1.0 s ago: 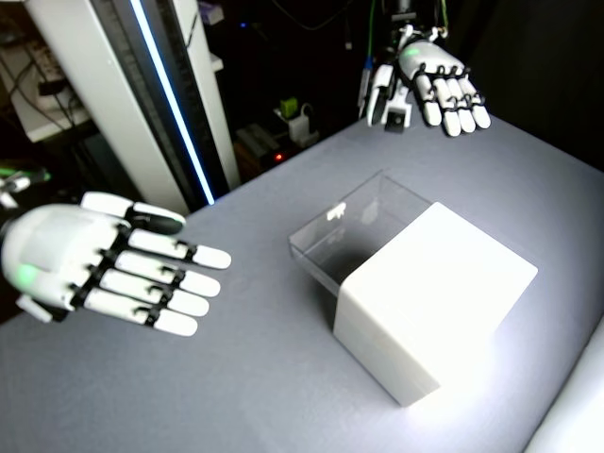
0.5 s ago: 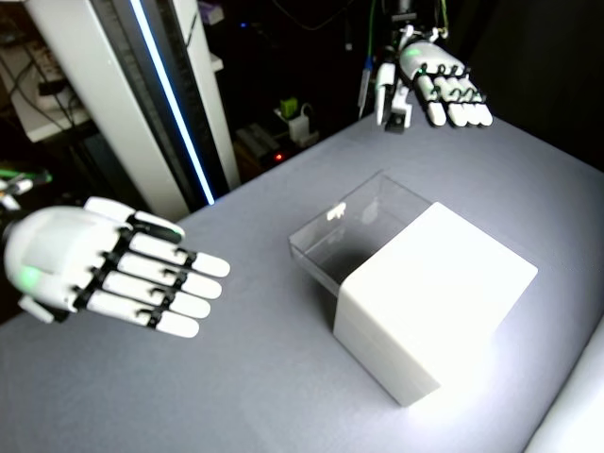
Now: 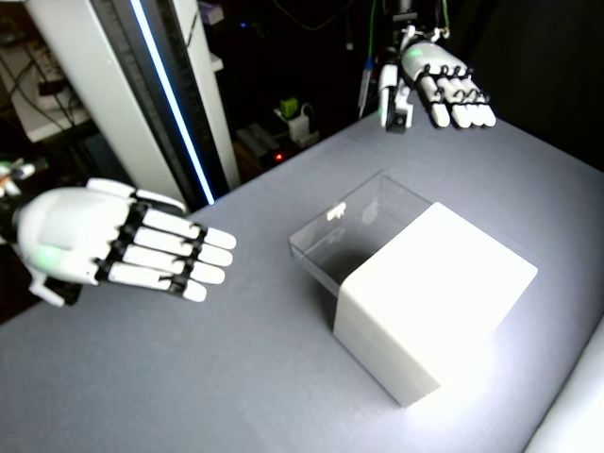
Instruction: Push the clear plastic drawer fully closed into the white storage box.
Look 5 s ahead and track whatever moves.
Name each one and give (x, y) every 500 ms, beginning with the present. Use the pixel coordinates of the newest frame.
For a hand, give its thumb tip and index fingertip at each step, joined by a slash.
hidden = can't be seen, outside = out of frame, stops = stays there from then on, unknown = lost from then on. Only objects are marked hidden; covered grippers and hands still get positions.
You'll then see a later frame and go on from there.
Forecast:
clear plastic drawer: (375, 246) (375, 246) (375, 246) (375, 246) (375, 246) (377, 247) (384, 252) (397, 262) (409, 272) (429, 287) (429, 287)
left robot hand: (185, 210)/(234, 243) (213, 188)/(264, 212) (236, 174)/(291, 189) (252, 169)/(315, 173) (266, 171)/(329, 175) (271, 174)/(332, 179) (272, 180)/(336, 185) (278, 192)/(346, 200) (284, 205)/(356, 216) (293, 218)/(366, 231) (291, 199)/(361, 210)
right robot hand: (384, 126)/(444, 125) (391, 123)/(455, 120) (395, 121)/(463, 115) (397, 119)/(466, 110) (398, 117)/(469, 107) (399, 116)/(471, 105) stops

